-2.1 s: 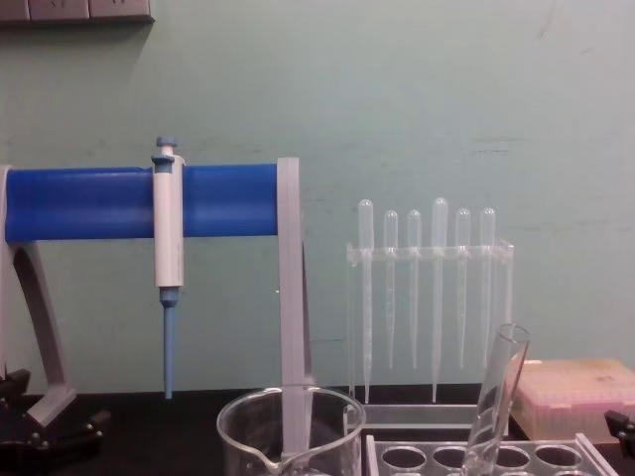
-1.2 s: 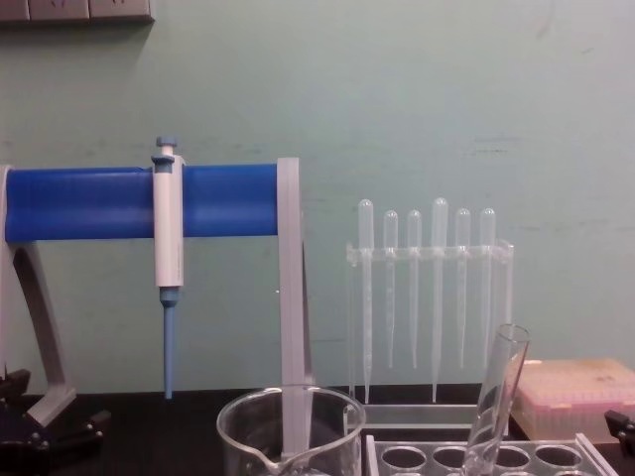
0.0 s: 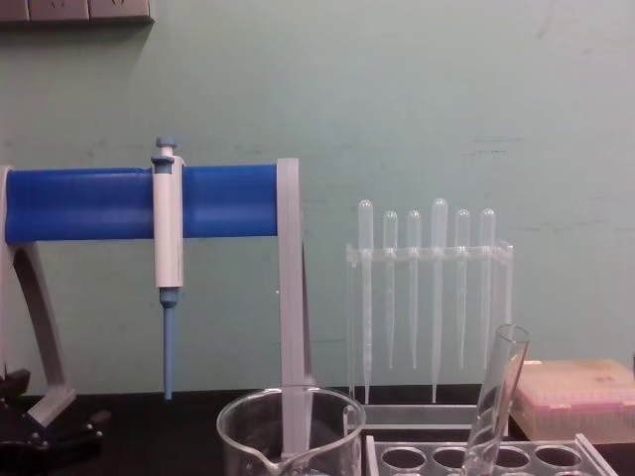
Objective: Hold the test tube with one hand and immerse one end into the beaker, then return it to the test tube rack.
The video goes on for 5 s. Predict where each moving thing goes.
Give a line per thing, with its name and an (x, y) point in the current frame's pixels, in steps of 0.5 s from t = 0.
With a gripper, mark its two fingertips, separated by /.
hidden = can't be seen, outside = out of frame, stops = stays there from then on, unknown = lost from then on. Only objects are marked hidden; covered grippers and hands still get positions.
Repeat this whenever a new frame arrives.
glass test tube: (487, 428) (487, 428) (487, 428) (487, 428) (487, 428) (487, 428) (487, 426) (484, 401) (490, 356) (496, 313) (498, 298)
robot's right gripper: outside (631, 474)/outside (530, 455)/(548, 388) (473, 426)/(506, 372) (471, 422)/(501, 375) (480, 407)/(495, 384) (487, 402)/(495, 389) (484, 369)/(492, 355) (493, 305)/(500, 293) (496, 238)/(503, 229) (496, 206)/(504, 197)

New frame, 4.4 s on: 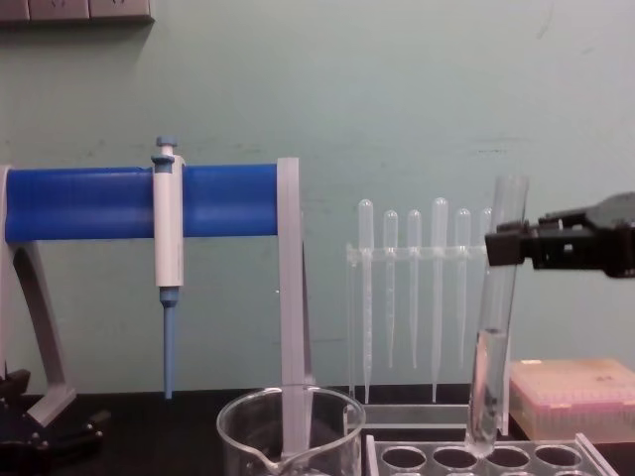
glass test tube: (496, 316) (497, 301) (499, 287) (499, 282) stops
robot's right gripper: (497, 252)/(504, 243) (496, 208)/(503, 199) (499, 223)/(506, 215) (499, 219)/(506, 210) stops

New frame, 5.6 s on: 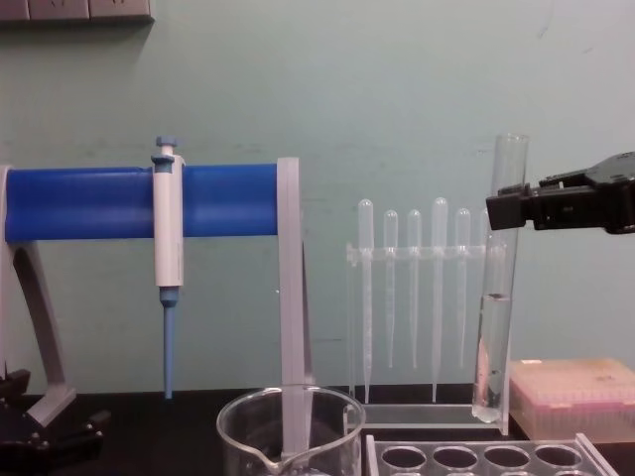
glass test tube: (499, 278) (499, 278) (499, 278) (427, 253) (355, 229) (308, 261) (292, 317) (291, 364) (299, 392) (304, 405) (306, 416)
robot's right gripper: (499, 216)/(506, 208) (499, 216)/(506, 208) (499, 216)/(506, 208) (449, 174)/(457, 166) (346, 129)/(357, 124) (301, 196)/(313, 188) (283, 255)/(295, 245) (280, 321)/(292, 308) (291, 352)/(302, 339) (295, 363)/(306, 349) (298, 380)/(309, 366)

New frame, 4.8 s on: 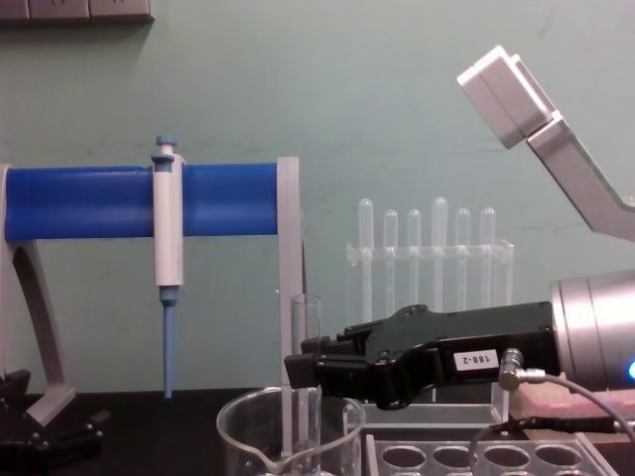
robot's right gripper: (297, 372)/(309, 358) (295, 389)/(307, 374) stops

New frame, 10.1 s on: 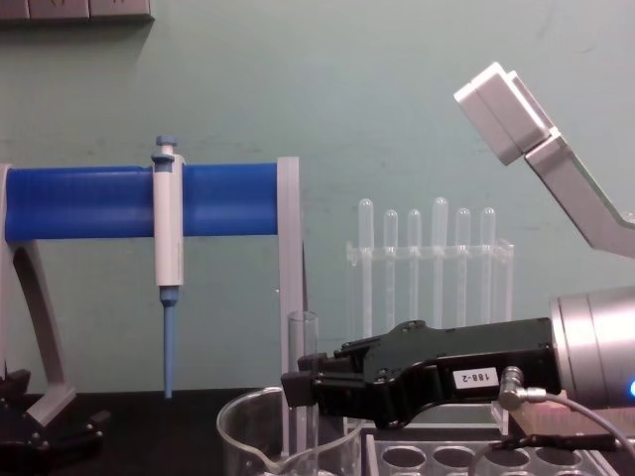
glass test tube: (304, 423) (304, 423) (298, 392) (296, 291) (368, 206) (479, 264) (491, 306) (480, 343) (481, 369) (479, 390) (476, 403)
robot's right gripper: (294, 390)/(306, 375) (294, 390)/(306, 375) (290, 355)/(301, 341) (295, 225)/(307, 215) (378, 142)/(387, 135) (503, 193)/(508, 183) (491, 259)/(496, 248) (483, 286)/(488, 273) (480, 317)/(486, 305) (476, 346)/(482, 332) (474, 362)/(480, 348)

